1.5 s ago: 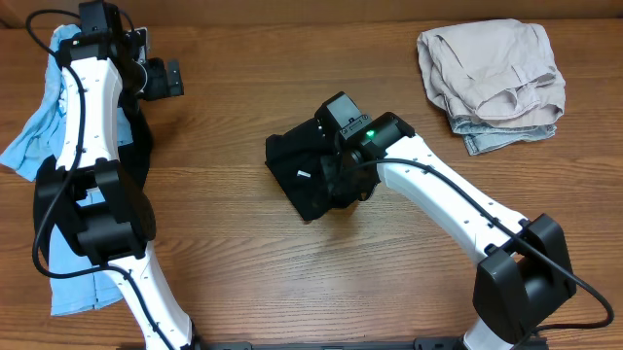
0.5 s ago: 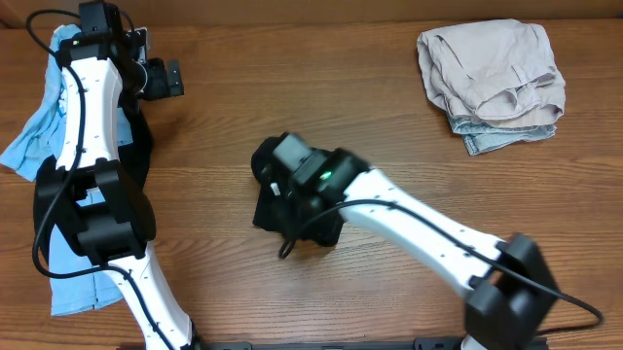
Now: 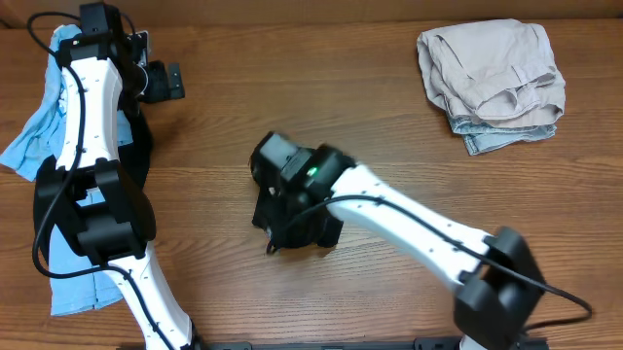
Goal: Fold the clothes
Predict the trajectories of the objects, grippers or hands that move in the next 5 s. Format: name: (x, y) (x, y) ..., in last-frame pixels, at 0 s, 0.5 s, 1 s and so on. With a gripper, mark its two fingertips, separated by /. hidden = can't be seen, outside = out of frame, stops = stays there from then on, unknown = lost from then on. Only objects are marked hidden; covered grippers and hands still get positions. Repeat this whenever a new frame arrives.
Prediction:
black garment with white tag: (298, 196) (300, 197) (302, 198) (303, 198) (302, 197) (301, 194) (286, 187) (265, 178) (262, 176) (260, 171) (258, 164)
robot's left gripper: (140, 101)/(183, 90) (197, 118)/(238, 115) (270, 149)/(309, 169) (307, 209)/(339, 237) (300, 205)/(323, 222) (310, 198)/(310, 199) (272, 187)/(272, 187) (237, 173)/(281, 187) (197, 143)/(243, 141) (210, 193)/(242, 188) (224, 184)/(226, 184)
robot's right gripper: (276, 230)/(304, 216) (366, 143)/(401, 147) (419, 125)/(454, 136) (425, 129)/(464, 139) (426, 129)/(465, 139) (425, 128)/(465, 138) (425, 130)/(466, 140) (385, 132)/(419, 141) (306, 176)/(335, 181) stops

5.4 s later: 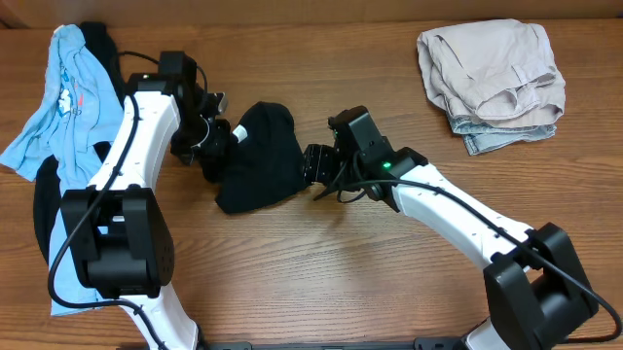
black garment with white tag: (256, 158) (257, 152) (264, 148) (274, 147) (281, 144) (283, 143) (294, 136) (309, 127) (313, 126) (313, 127) (318, 130)
robot's left gripper: (221, 156)/(222, 156) (222, 142)/(222, 142) (240, 128)/(240, 128) (235, 71)/(247, 73) (231, 69)/(248, 72) (216, 122)/(251, 125) (174, 126)/(217, 120) stops
robot's right gripper: (300, 170)/(327, 174) (283, 170)/(284, 170) (273, 172)/(273, 172) (279, 177)/(279, 177) (269, 169)/(293, 175) (271, 168)/(307, 167) (277, 176)/(316, 179) (360, 130)/(396, 141) (333, 108)/(373, 112) (303, 155)/(340, 161) (357, 150)/(398, 150)

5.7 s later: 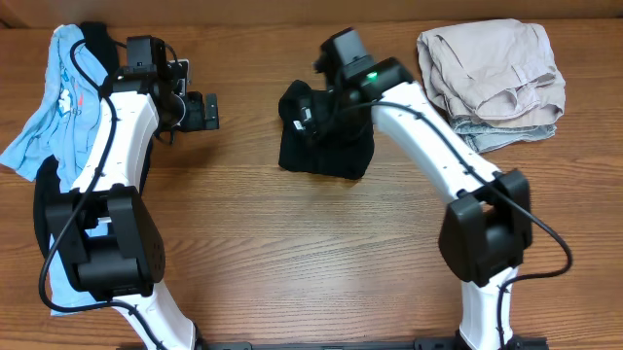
black garment with white tag: (325, 133) (317, 133) (320, 140) (333, 145) (347, 149) (359, 152) (367, 153) (411, 113) (476, 55) (500, 39) (497, 48)
robot's right gripper: (309, 124)/(353, 113) (285, 142)/(324, 133) (285, 150)/(315, 143) (324, 166)/(364, 154) (303, 145)/(343, 137) (312, 162)/(345, 157) (339, 158)/(341, 158) (396, 84)/(398, 84) (488, 25)/(490, 25) (557, 4)/(559, 3) (547, 30)/(549, 30)

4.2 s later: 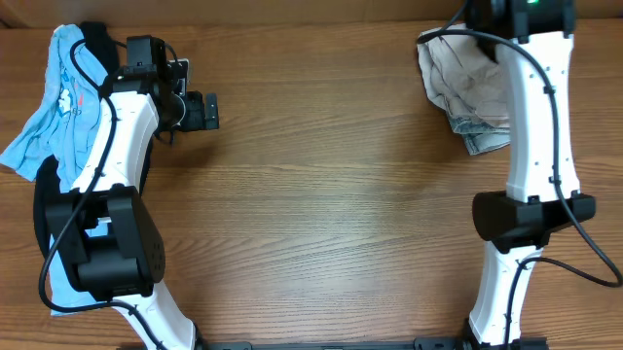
black garment with white tag: (501, 34) (499, 43) (496, 51) (496, 55) stops
robot's right gripper: (513, 4)/(515, 3) (566, 15)/(568, 14) (523, 47)/(525, 46) (436, 64)/(481, 51) outside (470, 65)/(510, 71) (471, 64)/(512, 72) outside outside (594, 124)/outside (518, 136)/(594, 127)

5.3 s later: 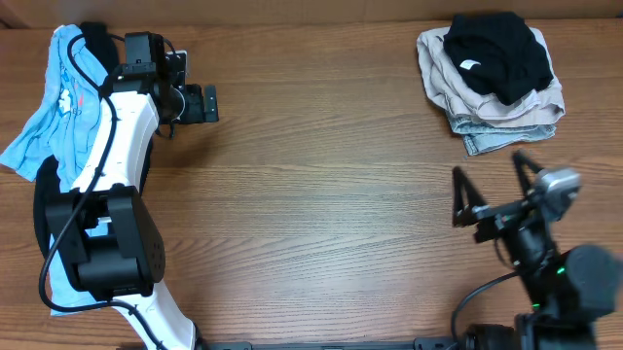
robot's left gripper: (171, 113)/(215, 108) (171, 113)/(215, 108) (171, 113)/(215, 108) (171, 113)/(215, 108) (171, 113)/(215, 108) (171, 113)/(215, 108) (170, 111)/(214, 106) (107, 61)/(171, 56) (79, 116)/(155, 112) (160, 170)/(216, 178) (168, 195)/(222, 203)
robot's right gripper: (458, 169)/(516, 155) (446, 192)/(496, 185) (444, 200)/(493, 195) stops

